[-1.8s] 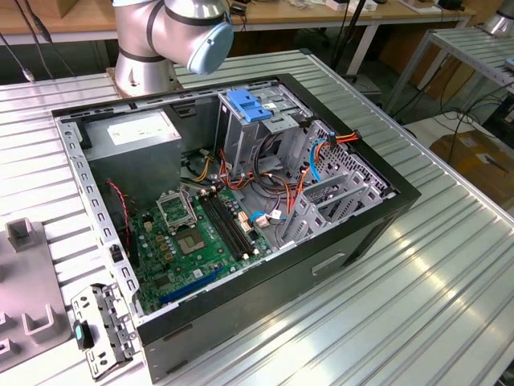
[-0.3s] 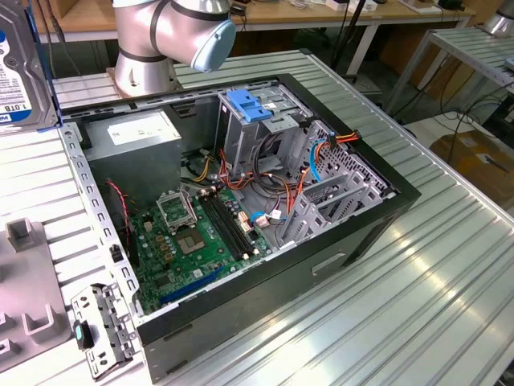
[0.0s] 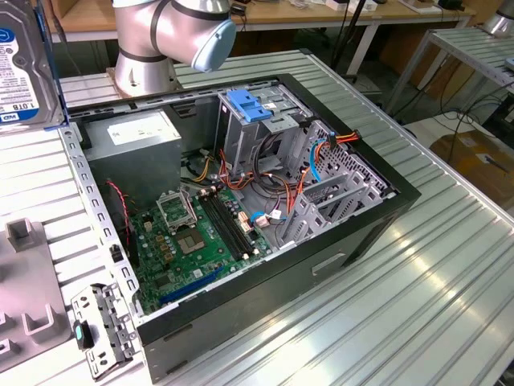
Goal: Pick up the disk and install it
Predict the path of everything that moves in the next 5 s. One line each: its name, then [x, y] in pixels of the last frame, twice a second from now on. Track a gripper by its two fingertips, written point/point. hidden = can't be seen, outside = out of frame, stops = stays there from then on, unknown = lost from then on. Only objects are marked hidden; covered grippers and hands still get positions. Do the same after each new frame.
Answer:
hard drive in blue caddy: [6, 60] [19, 59] [25, 59] [27, 59] [27, 59] [34, 58] [40, 59] [46, 60] [59, 60] [73, 60] [93, 58]
gripper: outside outside outside outside outside outside outside outside outside/[4, 52] [28, 37]/[33, 51] [55, 35]/[61, 49]

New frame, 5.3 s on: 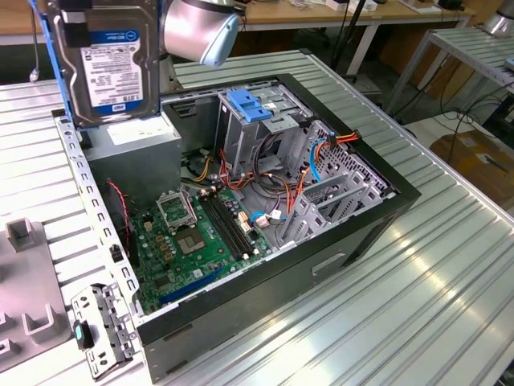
hard drive in blue caddy: [107, 56] [126, 54] [145, 53] [161, 51] [179, 49] [198, 47] [207, 46] [212, 46] [212, 46] [213, 47] [215, 48]
gripper: [70, 34]/[77, 47] [97, 32]/[105, 45] [117, 31]/[126, 43] [137, 29]/[145, 41] [155, 28]/[165, 40] [173, 27]/[183, 38] [188, 26]/[198, 37] [190, 26]/[200, 37] [190, 26]/[200, 37] [191, 27]/[201, 38] [193, 29]/[203, 40]

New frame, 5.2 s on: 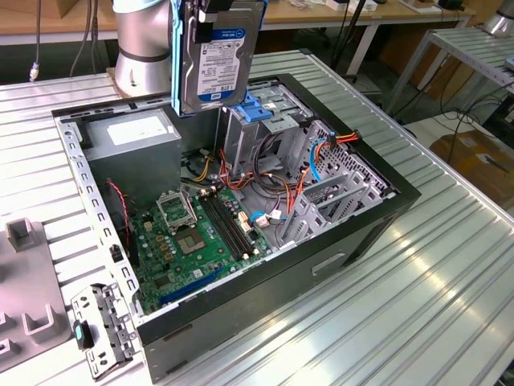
hard drive in blue caddy: [216, 49] [216, 50] [217, 50] [217, 51] [218, 53] [221, 56] [224, 60] [225, 62] [226, 63] stops
gripper: [193, 30]/[203, 41] [193, 30]/[204, 41] [193, 30]/[204, 41] [194, 31]/[204, 42] [196, 33]/[206, 44] [199, 36]/[210, 48] [201, 38]/[212, 50] [203, 40]/[214, 52] [204, 42]/[215, 54] stops

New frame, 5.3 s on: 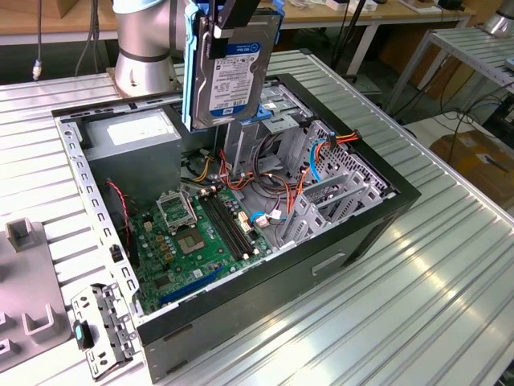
hard drive in blue caddy: [229, 66] [229, 66] [230, 67] [234, 72] [239, 79] [244, 84] [248, 89] [253, 94] [257, 99] [260, 102] [262, 105]
gripper: [207, 44]/[218, 56] [207, 44]/[218, 56] [207, 44]/[218, 57] [212, 50]/[224, 62] [218, 57]/[230, 70] [225, 64]/[238, 78] [229, 68]/[242, 82] [233, 72]/[246, 87] [236, 76]/[249, 90] [239, 79]/[253, 94] [240, 80]/[254, 95]

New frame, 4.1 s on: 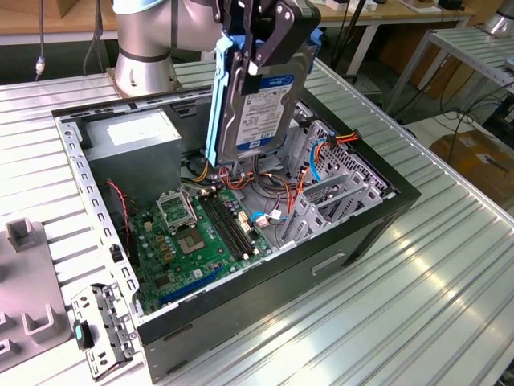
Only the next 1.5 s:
hard drive in blue caddy: [258, 100] [260, 103] [263, 106] [265, 109]

